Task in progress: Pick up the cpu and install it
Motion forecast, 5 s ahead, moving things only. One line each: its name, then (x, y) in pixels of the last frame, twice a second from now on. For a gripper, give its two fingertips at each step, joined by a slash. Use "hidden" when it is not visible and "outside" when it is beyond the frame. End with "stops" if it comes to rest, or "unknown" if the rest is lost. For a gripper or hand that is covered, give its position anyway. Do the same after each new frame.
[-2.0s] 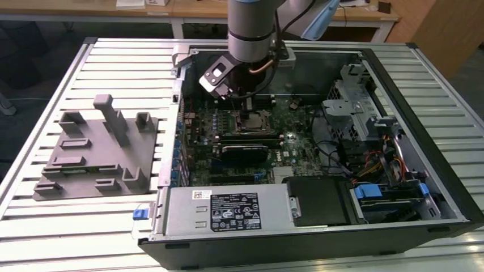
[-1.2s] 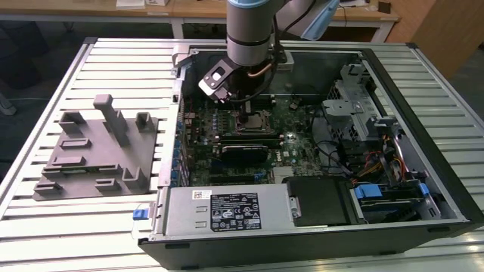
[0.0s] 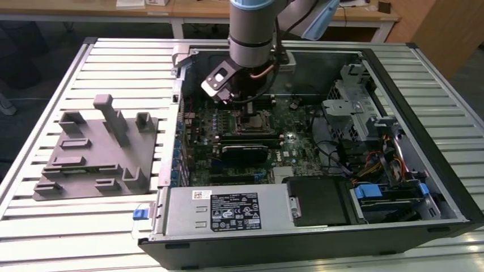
gripper: (245, 124)/(245, 124) (245, 123)/(245, 123) (245, 120)/(245, 120) (246, 118)/(246, 118) (248, 118)/(248, 118) (249, 118)/(249, 118) stops

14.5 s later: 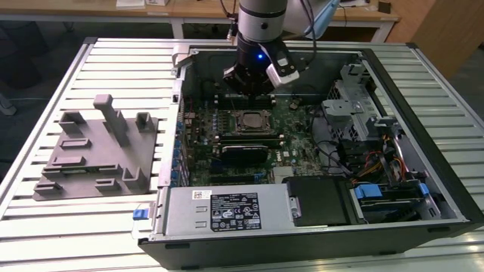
gripper: (250, 109)/(250, 109) (249, 109)/(249, 109) (241, 109)/(241, 109) (236, 109)/(235, 109) (231, 109)/(231, 109) (229, 108)/(228, 108) (227, 106)/(226, 106) (226, 104)/(225, 104) (225, 102)/(224, 102) stops

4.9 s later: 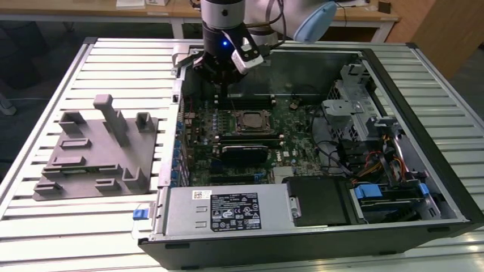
metal CPU socket lever: (232, 106) (234, 105) (236, 105) (242, 104) (247, 105) stops
gripper: (224, 98)/(224, 98) (225, 98)/(224, 98) (229, 98)/(229, 98) (237, 98)/(237, 98) (242, 97)/(242, 97) (242, 97)/(242, 97) (244, 98)/(244, 98) (246, 99)/(246, 99) (247, 100)/(247, 100) stops

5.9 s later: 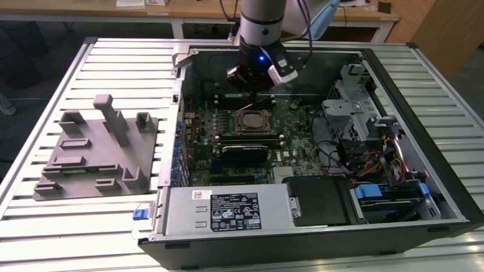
gripper: (251, 104)/(251, 104) (253, 105)/(252, 105) (254, 105)/(254, 105) (255, 107)/(255, 107) (256, 108)/(256, 108) (256, 109)/(256, 109) (257, 110)/(256, 110) (257, 110)/(256, 111) (257, 112)/(257, 112) stops

